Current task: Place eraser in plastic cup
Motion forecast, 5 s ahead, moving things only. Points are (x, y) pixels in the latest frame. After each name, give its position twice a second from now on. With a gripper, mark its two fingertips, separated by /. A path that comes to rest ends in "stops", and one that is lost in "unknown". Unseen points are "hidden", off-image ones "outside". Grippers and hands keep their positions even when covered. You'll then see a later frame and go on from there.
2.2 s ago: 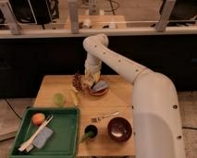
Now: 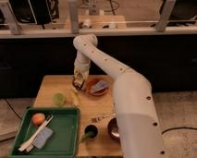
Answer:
brown and white eraser: (78, 81) (78, 81) (77, 81) (77, 79) (72, 80) (65, 84) (59, 90) (56, 94) (55, 97) (56, 99) (56, 99)
robot's right gripper: (79, 80)/(78, 80) (77, 80)/(76, 80) (75, 81)/(74, 81) (77, 79)/(76, 78) (72, 81)/(70, 80) (64, 85)/(62, 85) (57, 91)/(55, 91) (55, 96)/(53, 96) (54, 99)/(53, 99) (55, 100)/(53, 100) (61, 100)/(48, 101)

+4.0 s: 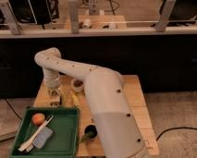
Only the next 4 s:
robot's right gripper: (54, 99)/(53, 99) (55, 100)/(53, 100) (61, 100)/(48, 101) (65, 98)/(44, 99) (65, 98)/(44, 98) (67, 95)/(46, 95) (68, 92)/(47, 91) (68, 90)/(47, 89) (69, 90)/(48, 89)

